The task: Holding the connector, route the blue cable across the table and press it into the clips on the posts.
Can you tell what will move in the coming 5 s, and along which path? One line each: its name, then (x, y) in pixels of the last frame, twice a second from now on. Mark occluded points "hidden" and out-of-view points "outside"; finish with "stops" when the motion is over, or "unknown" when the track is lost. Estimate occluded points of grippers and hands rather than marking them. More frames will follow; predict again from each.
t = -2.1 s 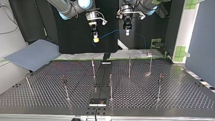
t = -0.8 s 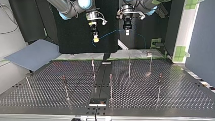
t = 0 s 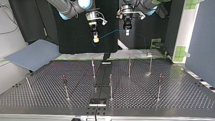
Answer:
blue cable: (124, 31) (124, 31) (124, 31) (124, 31) (124, 31) (124, 31) (123, 32) (121, 33) (126, 34) (132, 36) (136, 39)
robot's left gripper: (127, 34) (127, 34) (127, 34) (127, 34) (127, 34) (127, 34) (127, 34) (127, 34) (135, 37) (143, 43) (146, 45)
robot's right gripper: (97, 40) (97, 40) (97, 40) (97, 40) (97, 40) (97, 40) (93, 42) (92, 36) (101, 38) (109, 44) (114, 51)

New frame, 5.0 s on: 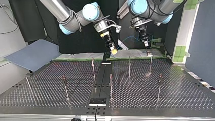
blue cable: (136, 39) (138, 45) (142, 49) (148, 55) (147, 58) (149, 62) (154, 64) (157, 68) (159, 71) (158, 72) (157, 74)
robot's left gripper: (146, 45) (147, 48) (155, 52) (163, 61) (158, 63) (159, 67) (170, 71) (171, 78) (175, 82) (174, 85) (173, 89)
robot's right gripper: (114, 51) (117, 59) (124, 61) (124, 65) (127, 66) (128, 68) (128, 71) (130, 75) (129, 75) (128, 79) (123, 82)

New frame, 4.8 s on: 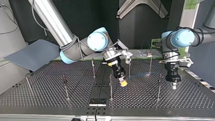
robot's left gripper: (174, 88) (171, 89) (174, 86) (175, 76) (167, 67) (166, 65) (162, 66) (154, 68) (151, 74) (148, 80) (146, 80)

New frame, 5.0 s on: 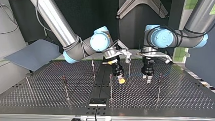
blue cable: (157, 74) (157, 74) (155, 70) (153, 67) (151, 65) (150, 64) (149, 64) (149, 64) (149, 64) (149, 66) (149, 67)
robot's left gripper: (146, 80) (149, 79) (148, 72) (144, 63) (139, 56) (136, 55) (134, 57) (134, 59) (136, 64) (139, 68) (140, 72)
robot's right gripper: (122, 78) (122, 78) (122, 76) (118, 70) (116, 63) (115, 58) (114, 60) (112, 62) (110, 63) (108, 65) (107, 66)

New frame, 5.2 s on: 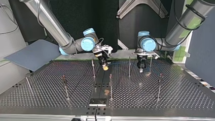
blue cable: (149, 68) (149, 65) (148, 62) (147, 62) (146, 62) (145, 62) (145, 62) (145, 61) (144, 60) stops
robot's left gripper: (141, 71) (142, 64) (138, 58) (136, 56) (127, 55) (118, 54) (120, 60) (119, 64) stops

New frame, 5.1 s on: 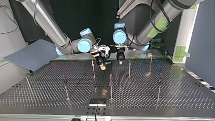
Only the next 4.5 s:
blue cable: (143, 59) (143, 60) (143, 61) (142, 62) (141, 62) (141, 62) (140, 66) (140, 69) (139, 71) (138, 72)
robot's left gripper: (120, 63) (121, 63) (120, 63) (121, 68) (124, 76) (122, 77) (121, 80) (120, 85) (119, 88) (122, 87)
robot's right gripper: (104, 66) (102, 66) (98, 64) (95, 67) (89, 70) (88, 71) (88, 73) (85, 75) (82, 78) (78, 81)

